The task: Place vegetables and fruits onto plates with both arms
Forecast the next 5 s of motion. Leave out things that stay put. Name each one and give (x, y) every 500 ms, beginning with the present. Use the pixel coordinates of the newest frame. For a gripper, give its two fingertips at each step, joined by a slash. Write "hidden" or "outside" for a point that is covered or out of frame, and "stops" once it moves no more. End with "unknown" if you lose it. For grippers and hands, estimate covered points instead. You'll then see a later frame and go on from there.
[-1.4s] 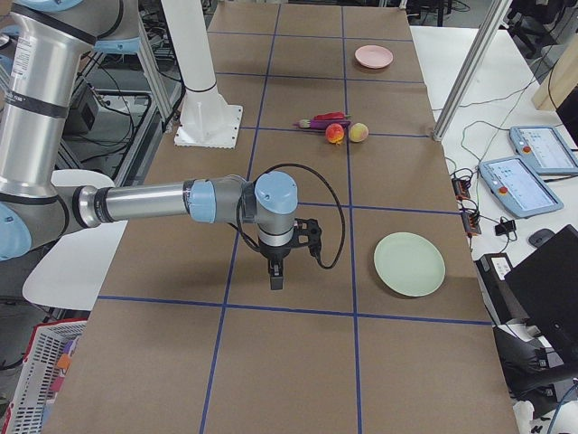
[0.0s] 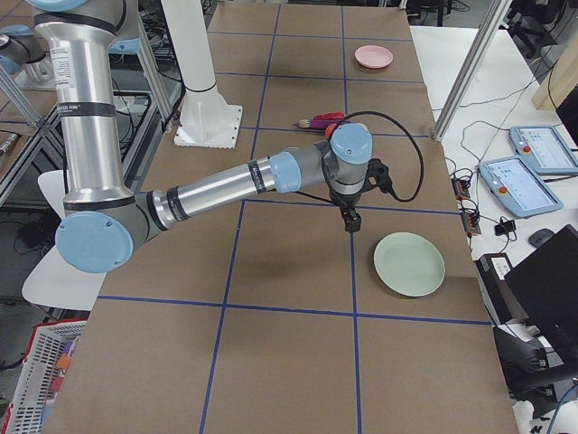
yellow-pink peach: hidden hidden hidden (362, 136) (364, 137) (365, 138) (366, 138) (367, 138) (367, 139) (368, 142) (383, 158)
robot's right gripper: (335, 203)/(347, 230) (346, 159)/(360, 180) (355, 118)/(366, 133) (355, 116)/(365, 128) (353, 124)/(364, 134) (363, 128)/(375, 137) (367, 131)/(379, 141) (368, 127)/(379, 137) (367, 127)/(379, 137) (363, 133)/(374, 143) (364, 137)/(374, 145)

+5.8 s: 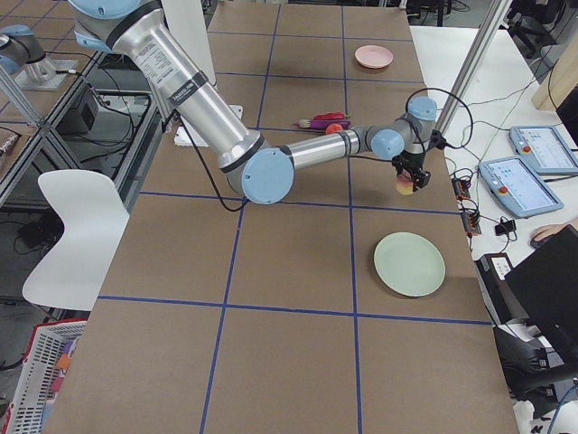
yellow-pink peach: (406, 184) (402, 243) (398, 264) stops
red pomegranate: (335, 134) (335, 134) (335, 134) (335, 134) (335, 134) (335, 134) (335, 134) (350, 138) (367, 144) (387, 168) (411, 215)
robot's right gripper: (400, 184)/(414, 196) (397, 249)/(411, 266) (402, 236)/(418, 257) (390, 157)/(403, 175) (350, 122)/(358, 135) (336, 120)/(343, 132) (332, 126)/(338, 136) (331, 129)/(337, 139) (352, 128)/(358, 138) (386, 165)/(396, 178) (407, 212)/(419, 227)

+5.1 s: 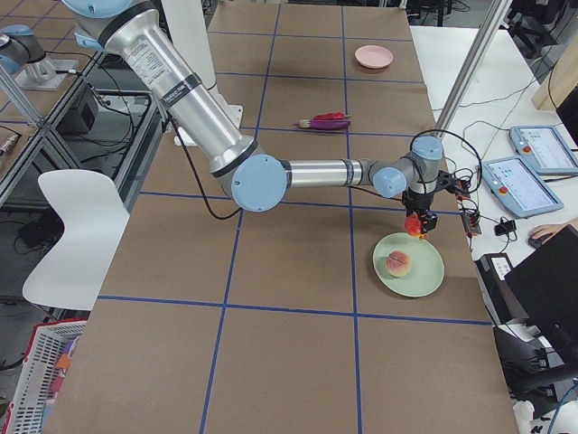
red pomegranate: (416, 226) (417, 236) (417, 246) stops
purple eggplant: (324, 124) (324, 124) (324, 124) (324, 124) (324, 124) (324, 124) (324, 124) (324, 124) (324, 124) (325, 123) (334, 114)
robot's left gripper: outside outside outside outside outside/(337, 3) (338, 34)/(336, 39) (322, 80)/(323, 89) (309, 107)/(308, 119) (308, 117)/(308, 128) (309, 122)/(309, 126) (323, 103)/(324, 106)
robot's right gripper: (409, 219)/(422, 233) (409, 235)/(423, 249) (414, 223)/(427, 243) (409, 218)/(415, 245) (341, 242)/(343, 272) (319, 251)/(321, 282) stops

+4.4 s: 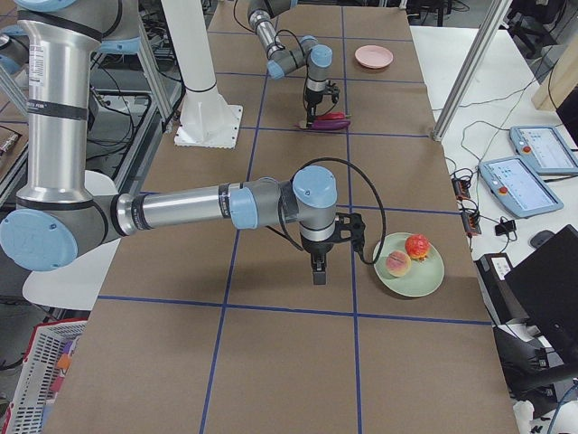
purple eggplant: (324, 124) (333, 115) (375, 63) (377, 58) stops
robot's left gripper: (308, 122)/(308, 127) (321, 107)/(321, 111) (354, 68)/(355, 72) (379, 36)/(379, 40) (370, 38)/(369, 41) (363, 49)/(360, 54) (369, 46)/(364, 55) (358, 73)/(360, 83) (338, 98)/(341, 110) (327, 109)/(331, 121) (328, 115)/(330, 120)

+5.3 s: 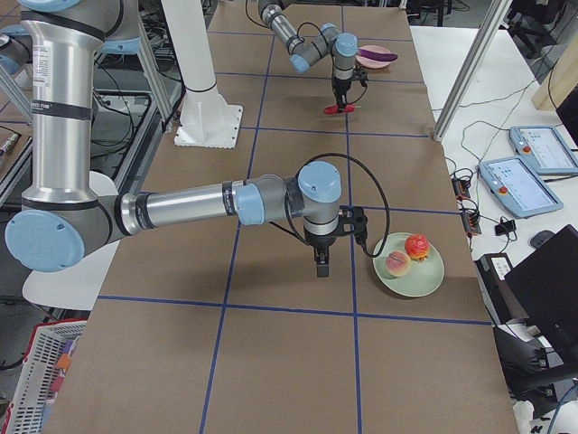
red chili pepper: (340, 109) (356, 82) (371, 54) (381, 38) (377, 50) stops
robot's left gripper: (338, 108)/(339, 112) (368, 72)/(368, 76) (381, 39)/(380, 43) (381, 32)/(378, 40) (382, 28)/(377, 41) (371, 7)/(368, 16) outside outside outside outside outside

